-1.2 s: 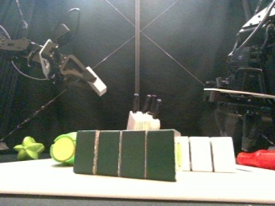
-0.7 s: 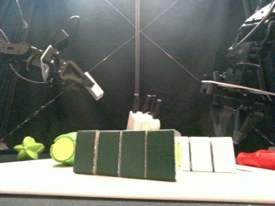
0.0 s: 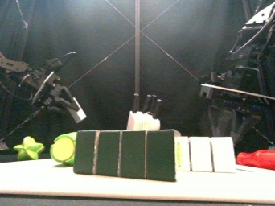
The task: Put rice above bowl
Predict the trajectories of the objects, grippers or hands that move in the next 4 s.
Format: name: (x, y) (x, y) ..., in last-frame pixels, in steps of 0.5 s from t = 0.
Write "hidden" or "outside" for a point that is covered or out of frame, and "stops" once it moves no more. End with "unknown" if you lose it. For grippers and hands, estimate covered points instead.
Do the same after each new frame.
robot's left gripper: (70, 106) (61, 119) (65, 135) (65, 130) (66, 123) (68, 122) (68, 124) (59, 131) (53, 128)
robot's right gripper: (228, 132) (227, 134) (227, 138) (228, 138) (228, 138) (228, 138) (230, 140) stops

